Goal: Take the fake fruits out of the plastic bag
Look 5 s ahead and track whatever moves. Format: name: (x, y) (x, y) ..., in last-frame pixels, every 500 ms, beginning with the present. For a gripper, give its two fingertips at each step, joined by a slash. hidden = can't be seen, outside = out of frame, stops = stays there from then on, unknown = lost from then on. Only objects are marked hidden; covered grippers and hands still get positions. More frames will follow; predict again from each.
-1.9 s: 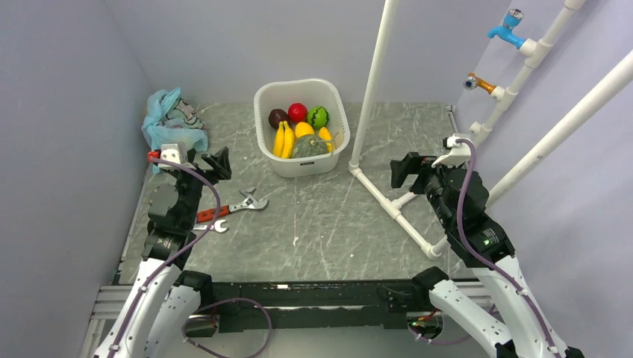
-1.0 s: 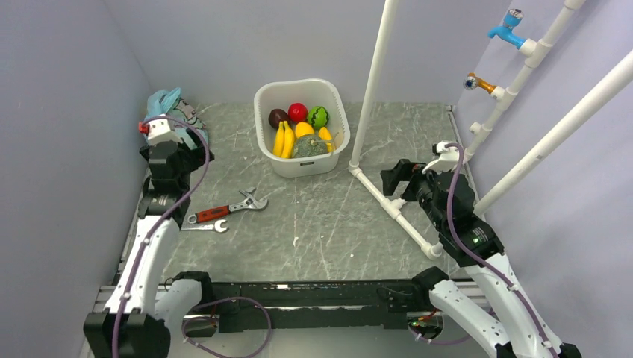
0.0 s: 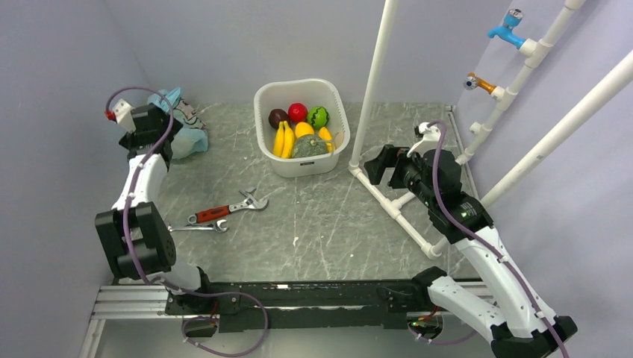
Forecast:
light blue plastic bag: (176, 130) (176, 129) (176, 128) (177, 127) (188, 134) (205, 151) (210, 156) (212, 157) (215, 158) (228, 164) (258, 201)
robot's left gripper: (152, 147)/(169, 124) (161, 156)/(176, 134) (169, 160)/(182, 143) (175, 149)/(178, 145) (193, 146)/(193, 146) (205, 164)/(215, 157) (166, 162)/(188, 144) (184, 165)/(196, 150) (194, 149)/(196, 147) (215, 131)/(215, 131) (263, 171)/(263, 171)
robot's right gripper: (366, 163)/(395, 163) (365, 156)/(394, 156) (367, 161)/(395, 161) (366, 165)/(393, 164) (365, 169)/(392, 168) (367, 171)/(394, 169) (364, 173)/(391, 171) (359, 175)/(384, 173) (359, 178)/(384, 176) (357, 178)/(382, 177) (351, 177)/(375, 175)

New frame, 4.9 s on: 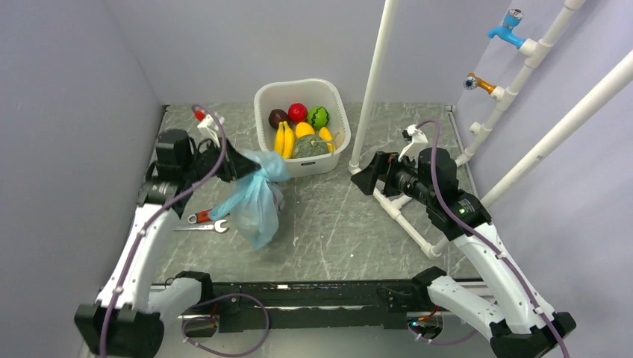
light blue plastic bag: (257, 200) (269, 212) (275, 217) (276, 216) (276, 216) (276, 216) (276, 216) (280, 208) (286, 203) (284, 205) (280, 208)
robot's left gripper: (259, 165)/(259, 165) (293, 187)/(293, 187) (256, 181)/(278, 197) (262, 182)/(275, 194) (259, 184)/(278, 203) (270, 198)/(275, 203) (273, 199)/(273, 199) (264, 190)/(264, 190) (250, 182)/(250, 182) (246, 176)/(268, 193) (282, 164)/(296, 182)
robot's right gripper: (353, 177)/(377, 175) (324, 199)/(347, 191) (306, 219)/(331, 208) (291, 203)/(312, 197) (282, 202)/(298, 198) (280, 204)/(291, 202) (279, 202)/(286, 202) (310, 189)/(310, 189) (345, 185)/(345, 185) (337, 192)/(343, 192) (323, 203)/(341, 193)

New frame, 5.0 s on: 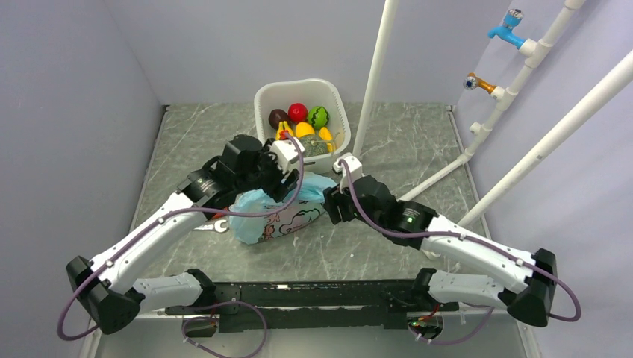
light blue plastic bag: (280, 209) (279, 209) (280, 209) (280, 209) (280, 209) (281, 207) (292, 204) stops
robot's left gripper: (283, 166)/(297, 185) (284, 183)/(290, 193) (282, 189)/(282, 189) (282, 189)/(282, 189) (282, 189)/(282, 189) (274, 183)/(274, 183) (254, 170)/(254, 170) (251, 171)/(251, 171) (259, 174)/(259, 174) stops
robot's right gripper: (325, 204)/(342, 193) (326, 207)/(332, 201) (302, 213)/(311, 196) (298, 212)/(305, 193) (297, 198)/(299, 193) (312, 192)/(313, 192) (373, 179)/(373, 179) (372, 186)/(373, 186) (349, 178)/(376, 172) (291, 184)/(307, 172) (277, 184)/(283, 179)

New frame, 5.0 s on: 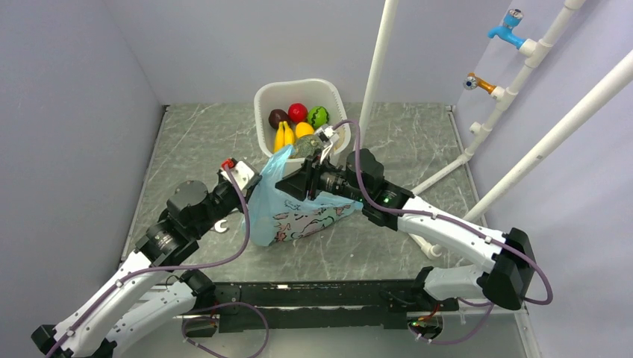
light blue plastic bag: (297, 207) (295, 208) (293, 212) (291, 216) (293, 220) (295, 224) (295, 225) (295, 226) (293, 226) (294, 225) (293, 231)
robot's left gripper: (261, 176)/(261, 176) (254, 170)/(267, 182) (232, 163)/(258, 168) (260, 174)/(287, 177) (272, 187)/(278, 189) (286, 217)/(286, 217) (286, 227)/(286, 228) (285, 231)/(285, 231) (283, 234)/(283, 235) (279, 239)/(280, 239) (253, 216)/(267, 231)
robot's right gripper: (276, 184)/(281, 180) (271, 189)/(271, 189) (271, 202)/(271, 202) (268, 205)/(269, 205) (272, 212)/(276, 206) (304, 225)/(307, 222) (311, 241)/(325, 226) (313, 234)/(331, 209) (312, 221)/(323, 205) (307, 190)/(307, 190) (297, 190)/(297, 190)

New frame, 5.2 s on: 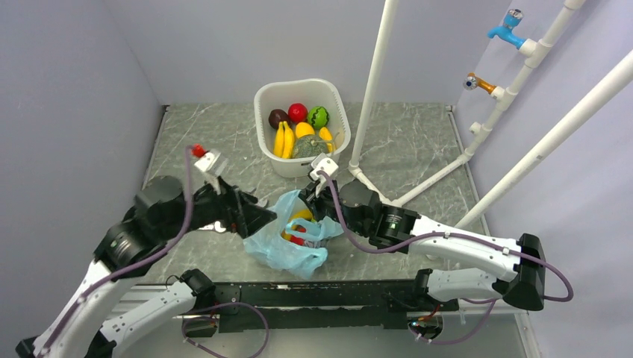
light blue plastic bag: (293, 233) (294, 238) (296, 243) (295, 243) (294, 242) (295, 240) (298, 231) (300, 220) stops
green apple: hidden hidden (312, 222) (312, 227) (311, 229) (307, 225) (303, 220) hidden hidden (315, 202) (314, 203)
robot's left gripper: (258, 199)/(276, 213) (279, 200)/(298, 212) (285, 202)/(300, 211) (290, 211)/(290, 211) (287, 213)/(287, 213) (283, 214)/(283, 214) (270, 203)/(270, 203) (255, 191)/(255, 191) (250, 195)/(250, 195) (256, 198)/(256, 198) (259, 199)/(259, 199)
robot's right gripper: (297, 192)/(297, 192) (299, 194)/(299, 193) (295, 199)/(296, 197) (299, 216)/(317, 200) (313, 235)/(338, 215) (329, 238)/(347, 232) (358, 200)/(359, 200) (352, 179)/(357, 177) (369, 183)/(390, 179) (345, 195)/(371, 181) (308, 187)/(330, 170)

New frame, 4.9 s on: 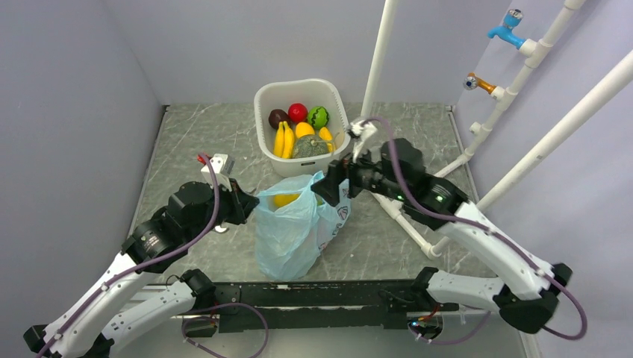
light blue plastic bag: (300, 222) (300, 224) (297, 223) (301, 223) (298, 230) stops
red apple: hidden hidden (315, 227) (312, 229) (312, 231) (312, 233) (310, 233) hidden hidden hidden (300, 222)
robot's left gripper: (258, 199)/(258, 199) (259, 199)/(259, 199) (258, 197)/(258, 197) (260, 196)/(260, 196) (259, 206)/(259, 206) (254, 204)/(254, 204) (257, 215)/(257, 215) stops
robot's right gripper: (313, 186)/(335, 168) (306, 184)/(314, 176) (314, 213)/(314, 213) (308, 283)/(308, 282) (273, 308)/(274, 307) (284, 330)/(287, 309) (288, 267)/(294, 258) (300, 238)/(308, 233) (303, 244)/(330, 231) (302, 234)/(319, 224) (305, 224)/(305, 223)

